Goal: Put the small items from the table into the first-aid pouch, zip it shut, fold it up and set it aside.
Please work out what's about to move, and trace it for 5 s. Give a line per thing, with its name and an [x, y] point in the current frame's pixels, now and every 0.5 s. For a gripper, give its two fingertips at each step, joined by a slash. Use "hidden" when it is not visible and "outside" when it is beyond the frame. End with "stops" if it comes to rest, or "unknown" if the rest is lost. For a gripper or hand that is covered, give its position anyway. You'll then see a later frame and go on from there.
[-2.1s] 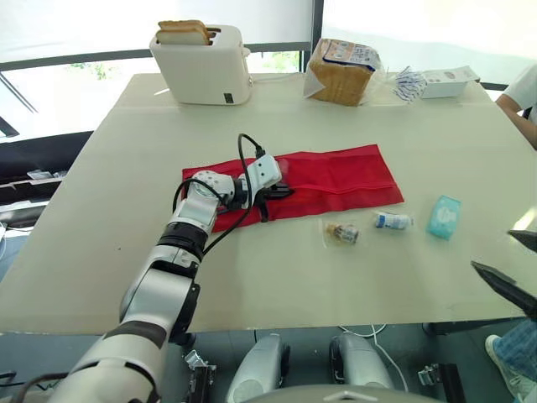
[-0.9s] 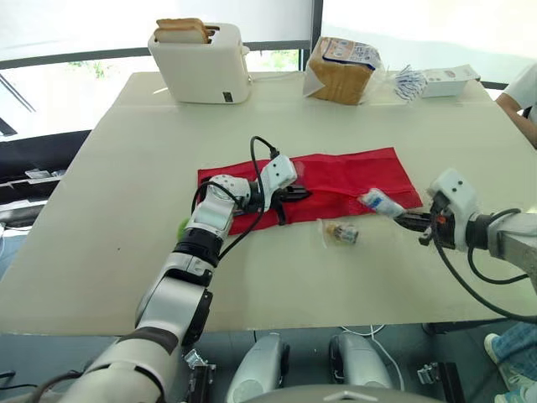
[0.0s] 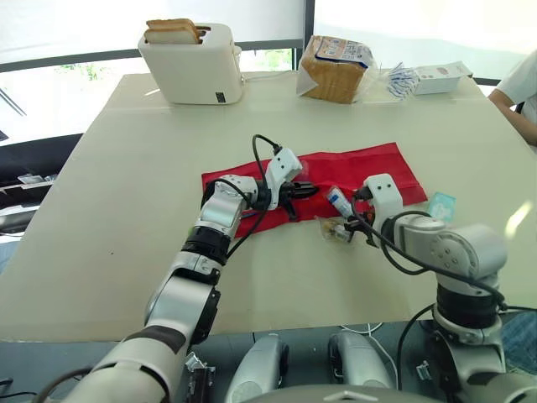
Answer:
red first-aid pouch: [311, 189] [311, 188] [314, 189] [312, 187] [302, 188] [298, 186] [300, 188] [302, 188] [302, 187] [295, 193] [293, 194]
white and blue bandage roll: [341, 203] [334, 196] hidden [316, 179] [310, 179] [309, 178] [311, 179] [312, 180] [312, 180] [309, 181] [306, 181]
small brown item in clear wrapper: [336, 231] [336, 232] [334, 231] [331, 232] [338, 233] [339, 233] [336, 224] [336, 214] [344, 200] [330, 194] [326, 193]
green ring zipper pull: [202, 235] hidden hidden [208, 264] [211, 255] [207, 253] [207, 252] [207, 251] [208, 256] [209, 273] [210, 277]
left gripper: [320, 190]/[319, 187] [322, 190]/[321, 187] [320, 192]/[320, 189] [318, 194]/[317, 191] [308, 191]/[307, 189] [307, 190]/[306, 187] [309, 191]/[309, 188] [311, 192]/[311, 189] [312, 193]/[311, 190] stops
right gripper: [345, 220]/[351, 213] [330, 201]/[334, 195] [321, 194]/[324, 190] [329, 196]/[356, 181] [381, 247]/[403, 212] [346, 254]/[363, 220] [338, 237]/[351, 218] [334, 221]/[342, 214] [338, 207]/[344, 202] [328, 198]/[333, 193] [324, 195]/[329, 190]

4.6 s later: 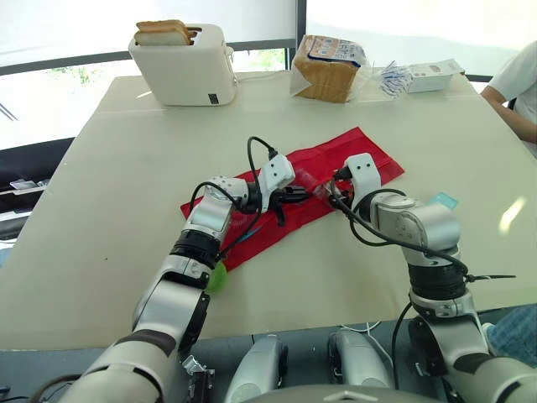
red first-aid pouch: [294, 194] [292, 194] [291, 194] [299, 189] [298, 193] [297, 198] [299, 199] [296, 197] [285, 191] [278, 187] [279, 186]
teal tissue packet: [436, 212] [436, 212] [436, 212] [439, 212] [438, 212] [438, 212] [438, 212] [440, 213] [444, 215] stops
green ring zipper pull: [209, 276] [211, 277] [212, 278] [227, 289] [230, 292] [228, 291] [225, 291] [213, 279] [185, 248] [168, 230] [169, 229]
left gripper: [313, 196]/[312, 193] [314, 195]/[313, 193] [315, 195]/[314, 192] [315, 197]/[314, 195] [314, 198]/[314, 195] [313, 199]/[311, 195] [311, 202]/[307, 197] [315, 203]/[309, 193] [327, 200]/[319, 182] [336, 197]/[328, 177] [341, 195]/[335, 182]
right gripper: [326, 196]/[331, 191] [324, 194]/[328, 190] [321, 192]/[326, 188] [319, 195]/[323, 191] [327, 195]/[331, 191] [337, 197]/[343, 192] [344, 203]/[353, 194] [359, 215]/[373, 198] [385, 237]/[408, 208] [406, 249]/[436, 212] [418, 248]/[451, 210]

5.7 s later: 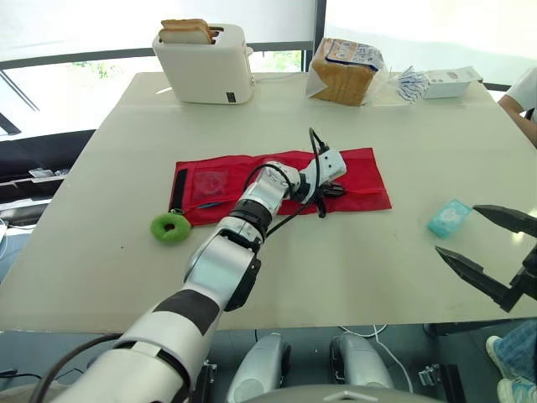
red first-aid pouch: [280, 186] [284, 189] [288, 192] [291, 195] [296, 196] [299, 196] [299, 200] [292, 202] stops
teal tissue packet: [449, 218] [448, 218] [447, 217] [446, 217] [449, 222] [389, 220] [370, 203] [370, 202] [368, 196] [370, 192] [371, 190]
left gripper: [347, 192]/[345, 189] [351, 194]/[350, 191] [356, 196]/[355, 193] [361, 198]/[360, 196] [366, 199]/[365, 196] [366, 198]/[365, 196] [367, 209]/[366, 207] [365, 208]/[364, 206] [364, 207]/[363, 205] [358, 211]/[350, 197] [325, 226]/[315, 203]
right gripper: [435, 246]/[472, 207] [430, 235]/[466, 206] [426, 225]/[460, 206] [422, 214]/[454, 206] [435, 229]/[453, 220] [383, 228]/[397, 222] [366, 212]/[375, 208] [363, 220]/[387, 217] [370, 216]/[375, 212] [394, 220]/[423, 218] [394, 220]/[421, 220]

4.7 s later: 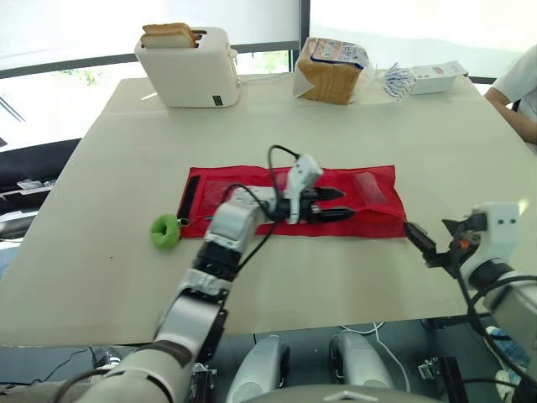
red first-aid pouch: [291, 202] [293, 202] [296, 201] [315, 198] [382, 200] [406, 202] [403, 204] [407, 204] [408, 202] stops
white and blue bandage roll: hidden hidden [293, 191] [307, 191] [372, 191] [398, 192] stops
small brown item in clear wrapper: hidden hidden [306, 195] [320, 195] [386, 194] [413, 195] stops
teal tissue packet: [370, 190] [371, 190] [371, 188] [380, 180] [437, 184] [462, 188] [466, 190] stops
green ring zipper pull: [165, 232] [166, 231] [167, 231] [184, 230] [256, 235] [284, 237] [285, 237] [288, 236] [292, 234] [296, 231] [298, 228]
left gripper: [356, 212]/[345, 194] [304, 236]/[296, 209] [265, 254]/[258, 221] [277, 248]/[269, 216] [300, 234]/[286, 203] [303, 215]/[292, 198] [298, 195]/[290, 200] [306, 186]/[291, 202] [307, 187]/[296, 198] [307, 187]/[300, 193] [307, 188]/[303, 191]
right gripper: [404, 222]/[442, 220] [388, 218]/[406, 220] [379, 213]/[381, 217] [406, 202]/[407, 207] [476, 207]/[477, 211] [453, 219]/[463, 204] [384, 234]/[407, 194] [376, 235]/[400, 198] [345, 233]/[369, 203] [315, 231]/[338, 207] [296, 227]/[313, 212]

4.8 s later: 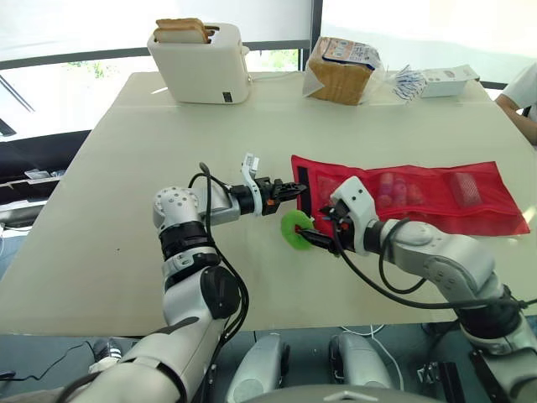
red first-aid pouch: [409, 199] [409, 199] [386, 201] [351, 198] [333, 197] [318, 200] [311, 201] stops
white and blue bandage roll: [400, 191] [400, 191] [381, 191] [345, 189] [326, 188] [316, 191] [311, 192] [311, 192] [309, 191] [308, 191] hidden
small brown item in clear wrapper: [415, 195] [415, 195] [396, 195] [360, 191] [341, 192] [330, 195] [325, 196] [324, 195] [322, 195] [322, 194] hidden
teal tissue packet: [467, 190] [467, 190] [447, 188] [416, 184] [400, 186] [387, 190] [381, 191] [380, 190] [377, 186] [375, 183] hidden
green ring zipper pull: [298, 229] [297, 226] [366, 216] [481, 201] [488, 208] [462, 221] [453, 237] [452, 236] [452, 226] [436, 218] [386, 222]
left gripper: [307, 187]/[303, 191] [308, 188]/[304, 191] [285, 196]/[281, 199] [243, 200]/[240, 202] [219, 189]/[208, 190] [202, 180]/[181, 180] [273, 171]/[257, 150] [302, 224]/[296, 186] [302, 228]/[296, 190] [298, 228]/[291, 191] [282, 225]/[271, 194]
right gripper: [296, 230]/[319, 210] [297, 222]/[305, 215] [366, 219]/[370, 215] [470, 217]/[475, 212] [492, 216]/[497, 214] [492, 217]/[498, 218] [423, 226]/[449, 223] [399, 227]/[399, 234] [414, 203]/[414, 211] [400, 203]/[400, 209] [367, 220]/[370, 220]

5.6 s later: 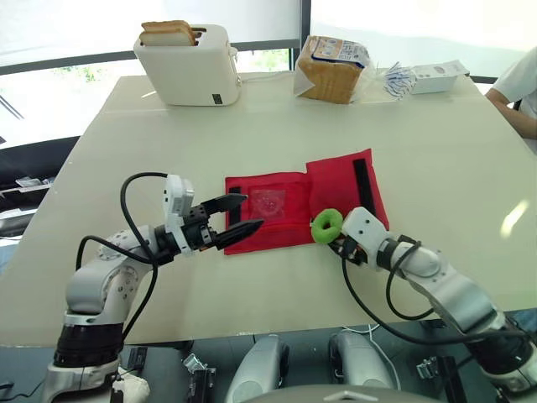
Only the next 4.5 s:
red first-aid pouch: [309, 206] [313, 205] [318, 205] [315, 206] [291, 206] [264, 191] [296, 184] [307, 188] [312, 191] [316, 194]
green ring zipper pull: [327, 226] [328, 230] [334, 230] [332, 232] [306, 235] [272, 225] [292, 219] [298, 231] stops
left gripper: [263, 221]/[248, 196] [234, 218]/[218, 218] [255, 219]/[252, 225] [261, 220]/[256, 226] [228, 226]/[225, 230] [209, 193]/[206, 196] [283, 169]/[281, 172] [323, 190]/[321, 193] [332, 191]/[323, 184] [336, 188]/[321, 170]
right gripper: [326, 239]/[334, 233] [346, 251]/[360, 204] [367, 248]/[380, 198] [357, 238]/[373, 191] [336, 211]/[350, 176] [302, 187]/[305, 183] [304, 200]/[308, 196] [329, 220]/[333, 216] [350, 215]/[358, 205] [369, 204]/[382, 186]

